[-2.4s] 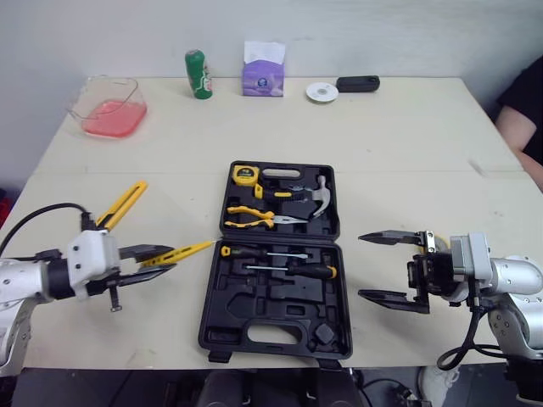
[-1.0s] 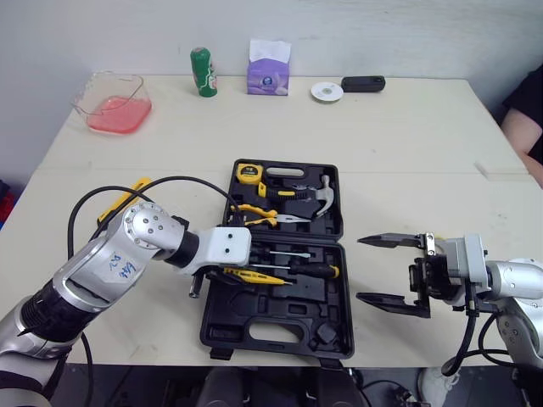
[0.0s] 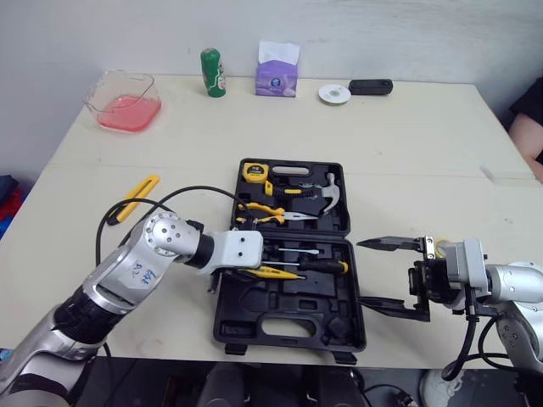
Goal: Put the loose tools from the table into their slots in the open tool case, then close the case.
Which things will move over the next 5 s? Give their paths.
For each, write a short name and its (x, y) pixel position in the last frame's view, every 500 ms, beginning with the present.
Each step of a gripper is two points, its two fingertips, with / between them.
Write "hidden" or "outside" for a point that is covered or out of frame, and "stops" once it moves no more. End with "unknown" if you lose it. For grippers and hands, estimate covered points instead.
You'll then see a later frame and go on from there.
yellow utility knife: (132, 200) (129, 202) (129, 201) (129, 201) (129, 202) (132, 201) (132, 201) (132, 202) (131, 202) (126, 203) (121, 206)
left gripper: (257, 270)/(255, 279) (266, 237)/(262, 287) (260, 249)/(257, 275) (257, 266)/(256, 272) (262, 273)/(262, 278) (264, 273)/(264, 278) (266, 272)/(265, 277) (266, 268)/(264, 274) (264, 267)/(262, 273) (168, 223)/(187, 254) (29, 241)/(42, 258)
right gripper: (356, 244)/(356, 299) (352, 245)/(352, 300) (353, 242)/(353, 298) (354, 243)/(354, 298) (354, 245)/(354, 299) (354, 244)/(353, 298) (354, 244)/(353, 298) (353, 242)/(353, 295) (358, 241)/(357, 293) (451, 219)/(430, 261) outside

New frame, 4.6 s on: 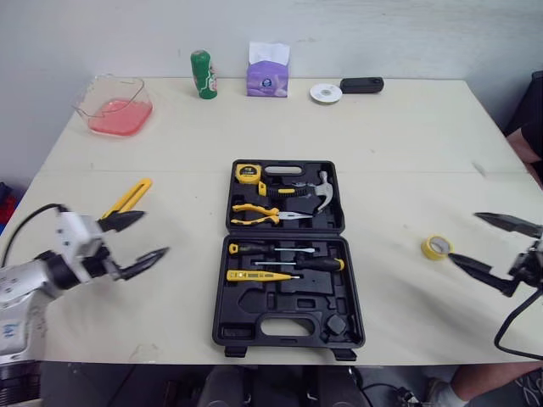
yellow voltage tester pen: (261, 276) (259, 278) (254, 279) (250, 280) (251, 280) (251, 280) (253, 279) (254, 278) stops
yellow utility knife: (125, 203) (120, 207) (114, 211) (109, 214) (109, 213) (109, 212) (111, 210) (124, 206) (143, 200) (191, 220) (267, 272)
yellow tape roll: (436, 248) (434, 247) (427, 243) (422, 241) (422, 242) (422, 242) (424, 243) (426, 243) (427, 243) stops
black plastic tool case: (288, 257) (284, 259) (279, 259) (276, 259) (276, 259) (277, 259) (278, 259) (280, 258) stops
left gripper: (145, 213)/(169, 249) (0, 248)/(10, 260) (0, 247)/(10, 257) (8, 242)/(19, 252) (49, 223)/(70, 234) (87, 207)/(116, 218) (105, 206)/(128, 217) (122, 202)/(139, 214) (141, 196)/(153, 211) (189, 212)/(195, 234) (265, 259)/(264, 288)
right gripper: (473, 214)/(447, 254) outside outside outside outside (385, 200)/(365, 250) (378, 209)/(360, 259) (379, 206)/(362, 255) (381, 203)/(364, 251) (382, 214)/(369, 263) (383, 242)/(378, 294)

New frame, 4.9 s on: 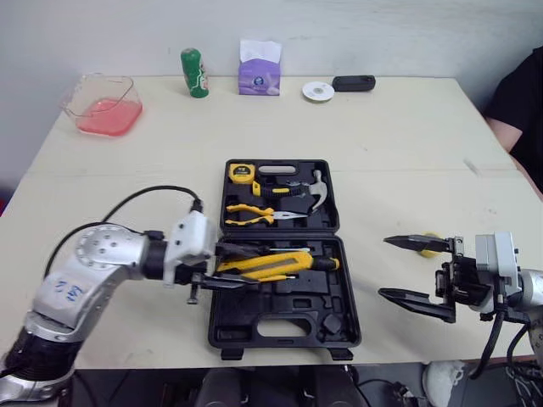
yellow utility knife: (264, 266) (281, 297) (281, 300) (278, 300) (278, 302) (283, 306) (283, 306) (283, 306) (280, 307) (278, 306) (276, 307)
left gripper: (261, 252)/(260, 282) (278, 287)/(281, 309) (275, 291)/(278, 312) (271, 294)/(275, 313) (278, 291)/(280, 306) (292, 287)/(291, 294) (290, 299)/(288, 305) (293, 297)/(290, 303) (276, 289)/(274, 298) (207, 239)/(211, 256) (121, 233)/(141, 249)
right gripper: (384, 240)/(378, 292) (383, 250)/(378, 304) (381, 258)/(378, 311) (381, 258)/(378, 311) (383, 256)/(377, 308) (384, 254)/(377, 304) (384, 253)/(376, 302) (386, 253)/(376, 301) (410, 250)/(393, 295) (502, 238)/(465, 270) outside

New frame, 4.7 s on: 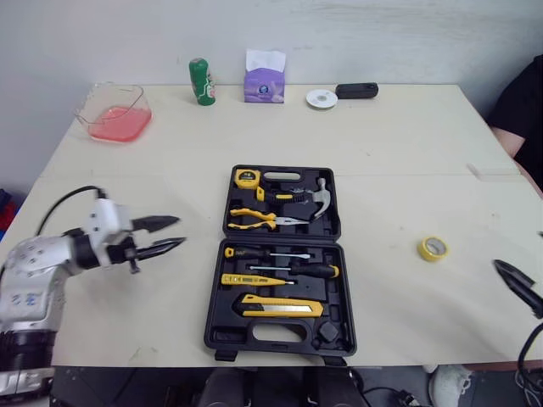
yellow tape roll: (433, 248) (428, 247) (423, 245) (421, 243) (422, 243) (425, 243) (423, 241) (428, 242) (427, 247) (403, 245) (345, 284)
left gripper: (180, 219)/(186, 239) (82, 243)/(111, 255) (46, 243)/(86, 254) (124, 214)/(153, 240) (222, 201)/(234, 251) (253, 220)/(260, 275) (258, 224)/(252, 287) (259, 227)/(256, 292) (261, 229)/(265, 291) (259, 238)/(259, 300) (246, 258)/(246, 318)
right gripper: (539, 233)/(494, 260) outside outside outside (484, 242)/(467, 279) (434, 236)/(424, 270) (426, 239)/(420, 272) (425, 238)/(418, 273) (424, 244)/(419, 260) (402, 246)/(398, 257) (347, 284)/(345, 300)

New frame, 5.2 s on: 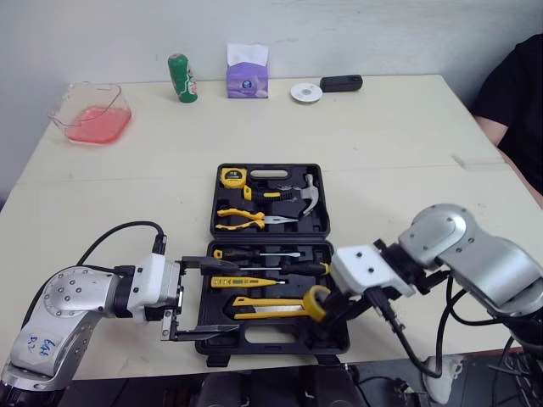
yellow tape roll: (319, 304) (325, 325) (324, 327) (325, 327) (324, 327) (325, 327) (325, 327) (322, 328) (318, 328) stops
left gripper: (240, 267)/(240, 326) (243, 277)/(243, 338) (244, 277)/(244, 337) (244, 274)/(245, 334) (245, 268)/(246, 329) (248, 262)/(250, 322) (249, 265)/(250, 325) (244, 270)/(245, 330) (241, 267)/(242, 326) (233, 260)/(232, 308) (211, 252)/(212, 275)
right gripper: (322, 304)/(322, 321) (327, 323)/(329, 343) (325, 324)/(328, 344) (324, 324)/(331, 346) (322, 322)/(339, 350) (325, 315)/(340, 343) (310, 332)/(313, 340) (304, 329)/(306, 335) (300, 327)/(302, 334) (309, 309)/(310, 316) (335, 267)/(335, 273)

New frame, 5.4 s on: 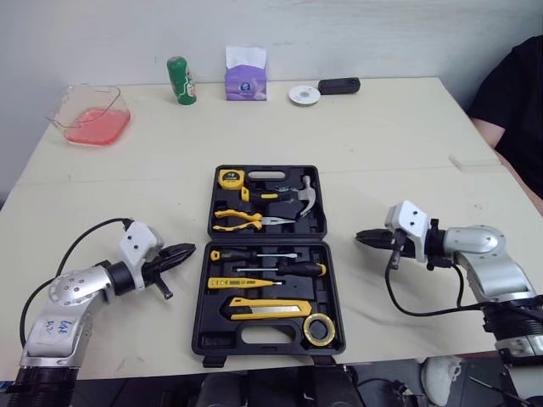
yellow voltage tester pen: (243, 282) (243, 282) (250, 285) (255, 281) (253, 281) (253, 281) (252, 280) (252, 280) (250, 263) (249, 245) (248, 231)
yellow utility knife: (266, 309) (266, 308) (273, 310) (279, 305) (277, 305) (277, 305) (277, 304) (277, 304) (274, 285) (272, 266) (270, 251)
yellow tape roll: (319, 329) (320, 328) (328, 328) (333, 321) (332, 321) (333, 321) (333, 321) (332, 320) (327, 300) (321, 280) (317, 265)
black plastic tool case: (268, 263) (269, 263) (276, 264) (280, 260) (277, 260) (277, 259) (277, 259) (277, 258) (274, 233) (272, 208) (271, 193)
left gripper: (193, 245)/(195, 249) (210, 239)/(211, 244) (214, 243)/(215, 248) (194, 228)/(205, 236) (159, 200)/(183, 214) (222, 204)/(217, 212) (226, 208)/(219, 215) (227, 210)/(221, 217) (220, 195)/(219, 201) (213, 179)/(217, 184) (203, 171)/(212, 178)
right gripper: (356, 233)/(356, 238) (332, 228)/(331, 233) (327, 238)/(327, 244) (343, 224)/(338, 235) (363, 206)/(350, 225) (325, 204)/(327, 213) (320, 206)/(323, 215) (318, 209)/(322, 216) (321, 193)/(322, 200) (324, 177)/(321, 184) (330, 168)/(324, 176)

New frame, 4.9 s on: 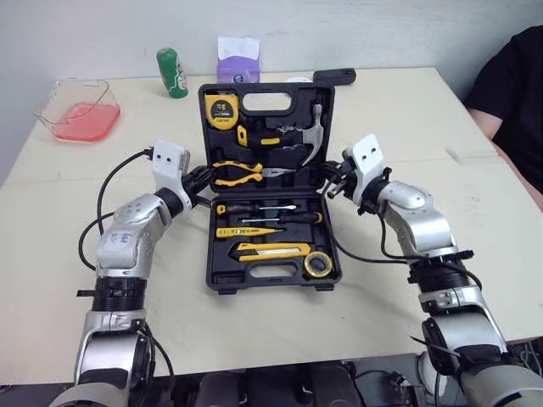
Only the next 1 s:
black plastic tool case: (271, 188) (272, 213) (273, 238)
left gripper: (208, 166)/(216, 171) (184, 190)/(200, 205) (160, 214)/(184, 239)
right gripper: (326, 165)/(321, 170) (346, 181)/(336, 198) (365, 197)/(352, 226)

